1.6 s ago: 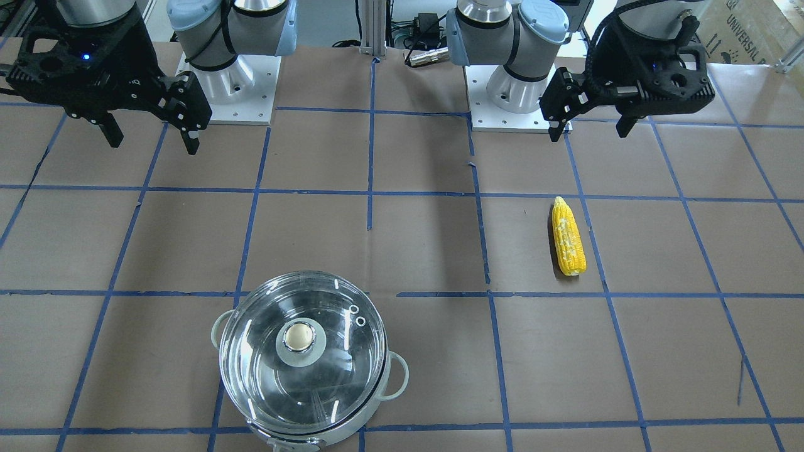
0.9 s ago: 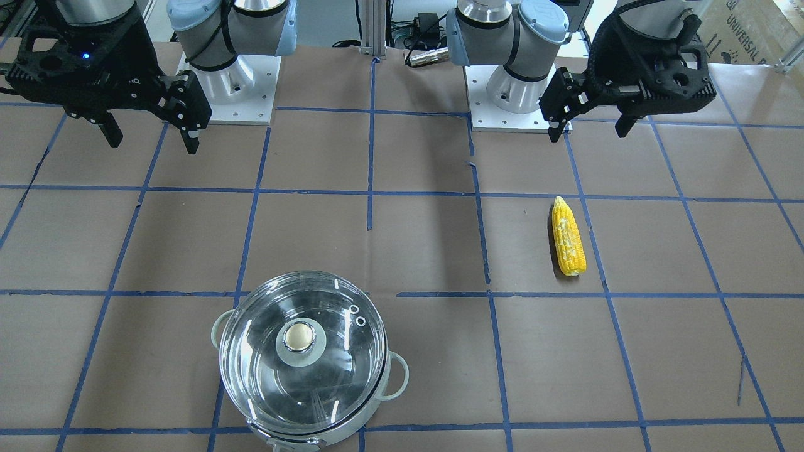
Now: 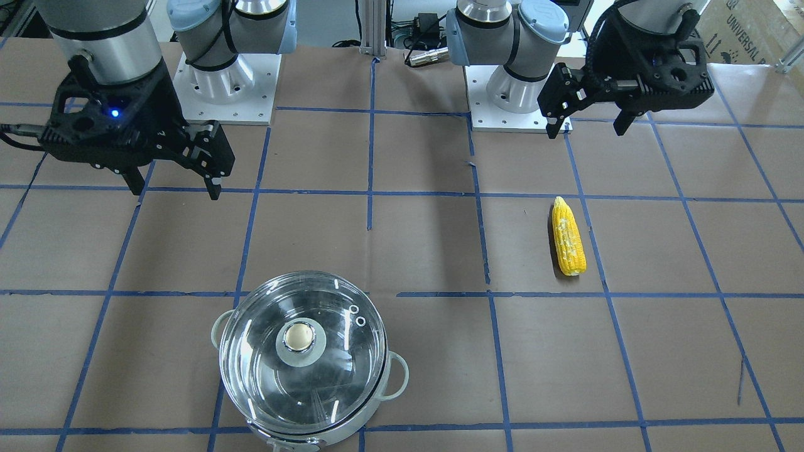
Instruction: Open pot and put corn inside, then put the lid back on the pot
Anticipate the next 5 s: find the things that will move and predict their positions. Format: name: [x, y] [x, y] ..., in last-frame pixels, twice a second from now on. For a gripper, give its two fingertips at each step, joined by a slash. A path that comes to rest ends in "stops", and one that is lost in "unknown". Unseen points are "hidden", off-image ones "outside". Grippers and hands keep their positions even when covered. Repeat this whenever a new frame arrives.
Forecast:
glass pot lid: [303, 353] [303, 353] [303, 353] [303, 353] [303, 353] [303, 353] [303, 353] [301, 353] [297, 353] [280, 343] [239, 258]
robot's left gripper: [615, 132]/[552, 135] [614, 134]/[552, 137] [614, 134]/[552, 138] [613, 135]/[551, 138] [613, 135]/[551, 138] [614, 135]/[552, 138] [616, 135]/[553, 138] [617, 134]/[554, 137] [615, 137]/[553, 139] [612, 156]/[554, 156] [616, 200]/[566, 197]
robot's right gripper: [215, 198]/[144, 194] [259, 268]/[190, 266] [313, 329]/[247, 327] [332, 347]/[269, 345] [332, 344]/[272, 343] [328, 341]/[274, 341] [326, 342]/[276, 342] [318, 343]/[285, 343] [318, 345]/[284, 345] [296, 332]/[259, 332] [227, 254]/[184, 253]

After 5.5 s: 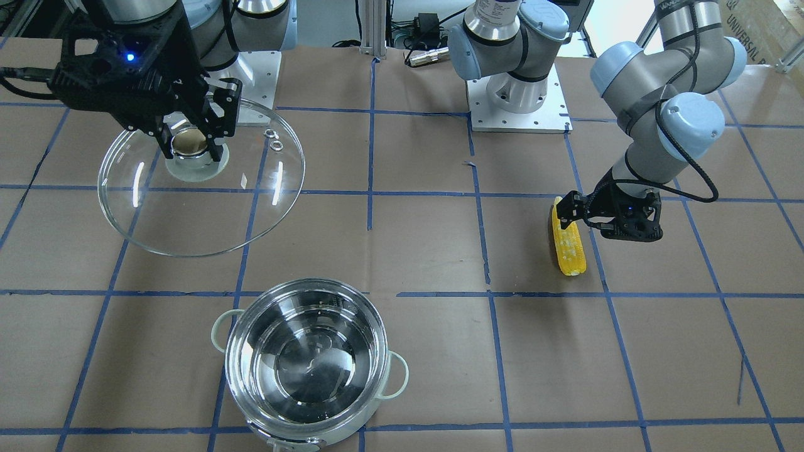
glass pot lid: [201, 178] [200, 186] [197, 191] [188, 191] [175, 189] [173, 187] [177, 185] stops
yellow corn cob: [568, 236] [569, 236] [571, 238] [558, 248] [522, 266] [464, 290] [397, 317] [335, 342] [333, 351] [330, 359] [329, 363]
robot's left gripper: [608, 230]/[564, 226] [599, 246]/[558, 243] [585, 249]/[560, 248] [577, 258]/[565, 258] [540, 276]/[527, 277] [466, 313]/[450, 314] [378, 341]/[361, 343] [344, 347]/[326, 348] [334, 360]/[319, 361] [347, 360]/[307, 363] [375, 352]/[314, 356]
robot's right gripper: [216, 161]/[175, 159] [209, 171]/[172, 168] [211, 175]/[176, 172] [198, 177]/[163, 174] [186, 175]/[150, 171] [187, 166]/[150, 162] stops

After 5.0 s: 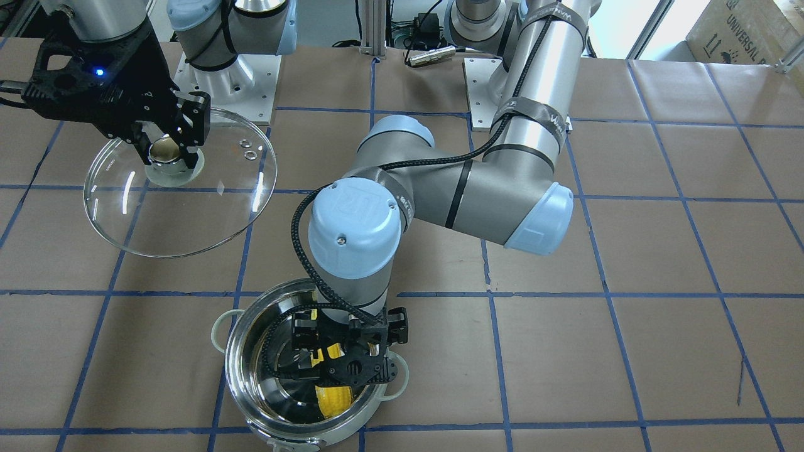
glass pot lid: [180, 183] [189, 215] [229, 270] [262, 314] [280, 336] [293, 350] [301, 352] stops
robot's left gripper: [379, 350]/[318, 355] [484, 297]/[423, 301] [569, 202]/[507, 205] [604, 169]/[538, 171] [591, 173]/[527, 171] stops
robot's right gripper: [192, 166]/[155, 163] [199, 195]/[162, 192] [249, 255]/[213, 254] [274, 305]/[239, 304] [295, 327]/[261, 327] [305, 340]/[272, 340] [319, 345]/[287, 346] [320, 345]/[288, 346] [325, 346]/[288, 347] [324, 358]/[257, 359] [279, 333]/[201, 331]

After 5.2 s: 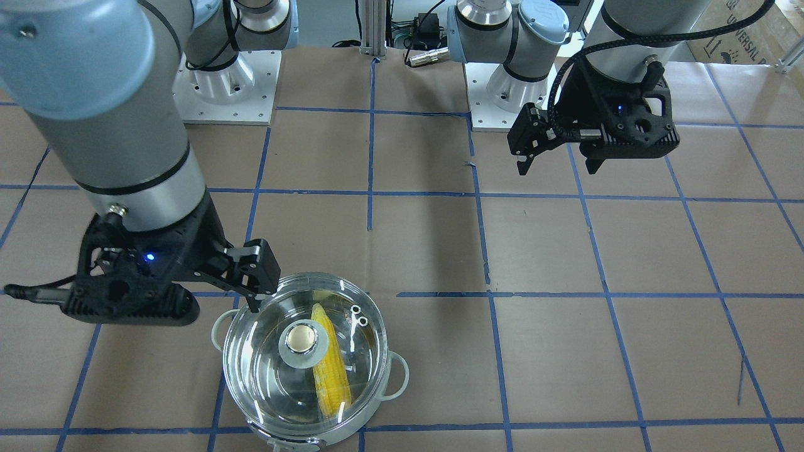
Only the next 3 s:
robot's right gripper: [258, 310]/[177, 308] [210, 265]/[129, 264] [209, 230]/[133, 229] [205, 172]/[135, 169] [214, 128]/[150, 124] [215, 119]/[150, 116] [216, 118]/[151, 115]

